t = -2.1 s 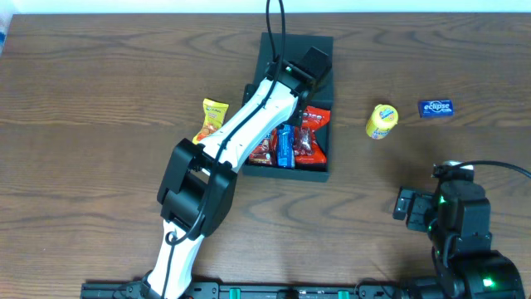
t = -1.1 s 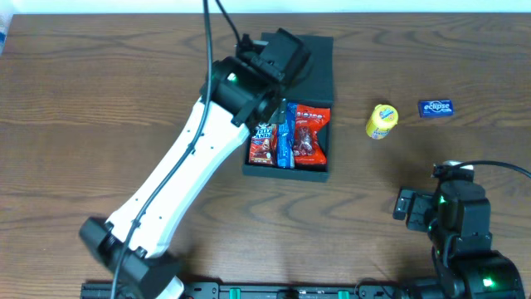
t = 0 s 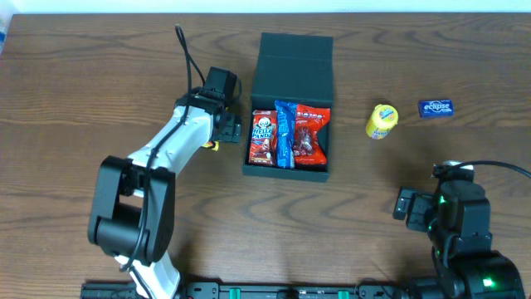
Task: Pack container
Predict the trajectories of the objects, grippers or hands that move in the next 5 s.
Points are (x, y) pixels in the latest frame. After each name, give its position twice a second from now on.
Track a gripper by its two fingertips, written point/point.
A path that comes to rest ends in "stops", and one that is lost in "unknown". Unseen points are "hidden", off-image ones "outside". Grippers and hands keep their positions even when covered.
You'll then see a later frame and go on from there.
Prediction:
yellow snack packet: (212, 126) (211, 126) (211, 126) (220, 134) (230, 144) (236, 149) stops
dark box with hinged lid: (290, 108) (290, 108) (290, 108) (290, 108) (290, 108) (290, 108) (290, 108) (291, 108) (297, 108) (301, 108) (301, 108)
blue snack packet: (285, 135) (285, 135) (285, 135) (285, 135) (285, 135) (285, 135) (285, 135) (286, 135) (293, 135) (298, 136) (298, 136)
left gripper: (198, 128)/(230, 133) (200, 127)/(226, 132) (203, 127)/(222, 131) (219, 129)/(237, 133) (238, 131)/(254, 136) (236, 134)/(254, 140) (211, 139)/(235, 145) (217, 144)/(242, 150) (225, 147)/(252, 153) stops

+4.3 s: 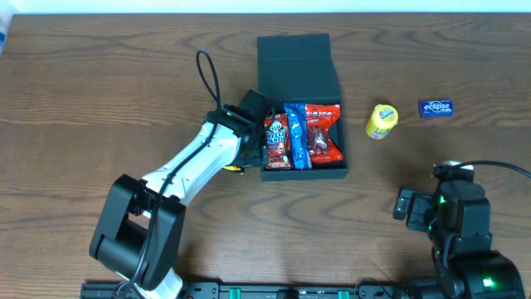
yellow snack packet: (237, 149) (237, 149) (237, 149) (236, 149) (234, 149) (234, 148) (232, 143) (256, 137) (301, 137) (307, 136) (308, 135)
left gripper: (231, 149)/(259, 155) (229, 147)/(256, 154) (227, 146)/(254, 152) (225, 145)/(250, 150) (227, 145)/(245, 149) (227, 145)/(244, 149) (226, 139)/(243, 143) (250, 135)/(265, 139) (295, 135)/(311, 140) (301, 134)/(318, 139) (302, 133)/(319, 138)

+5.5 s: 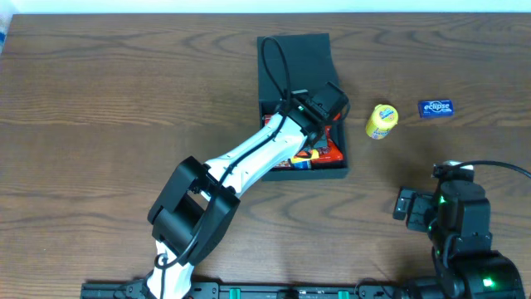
left gripper: (295, 135)/(320, 141) (291, 131)/(317, 138) (250, 143)/(279, 150) (194, 172)/(228, 181) (184, 181)/(218, 189) stops
right gripper: (403, 199)/(448, 208) (403, 199)/(448, 208) (403, 199)/(448, 208) (403, 199)/(448, 208) (403, 199)/(448, 208) (403, 199)/(448, 208) (398, 185)/(442, 192) (389, 166)/(432, 172) (370, 145)/(408, 150) (368, 141)/(405, 147) (366, 137)/(403, 143)

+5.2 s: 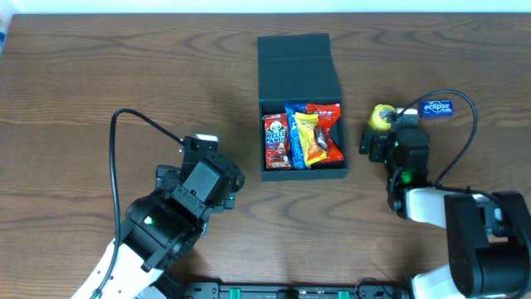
yellow Mentos bottle: (382, 121) (382, 121) (385, 120) (389, 119) (391, 121) (393, 123) (394, 125) (369, 147) (330, 159) (329, 163) (343, 154)
right gripper: (367, 136)/(403, 142) (366, 128)/(403, 133) (370, 124)/(402, 128) (377, 123)/(402, 127) (379, 125)/(403, 129) (380, 129)/(405, 132) (382, 132)/(406, 135) (358, 151)/(384, 153) (319, 152)/(346, 153) (316, 152)/(344, 156) (329, 144)/(358, 148)

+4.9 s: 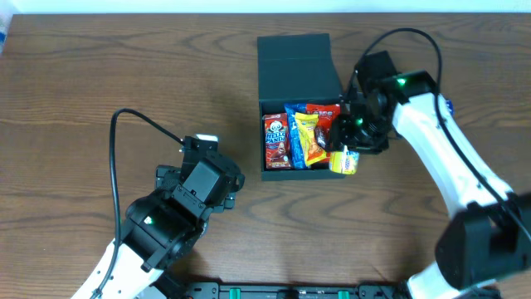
yellow Mentos bottle: (344, 155) (336, 148) stops
right gripper: (330, 145)/(359, 149) (322, 140)/(350, 142) (317, 140)/(347, 140) (315, 140)/(349, 138) (314, 132)/(349, 131) (319, 127)/(356, 122) (369, 128)/(405, 111) (428, 110)/(458, 110) (445, 96)/(464, 109) (440, 118)/(449, 96) (437, 130)/(439, 88)

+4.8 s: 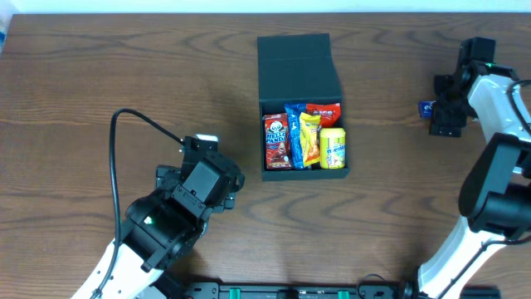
blue Eclipse gum pack: (436, 108) (436, 108) (436, 108) (436, 108) (436, 113) (435, 115) (428, 115) (415, 102) (411, 83) hidden hidden
right gripper: (437, 130)/(440, 89) (437, 128)/(438, 88) (435, 127)/(436, 88) (434, 127)/(434, 91) (434, 122)/(434, 100) (433, 123)/(433, 104) (427, 124)/(426, 106) (417, 110)/(411, 94) (396, 97)/(386, 82) (350, 115)/(339, 101) (304, 132)/(292, 120)

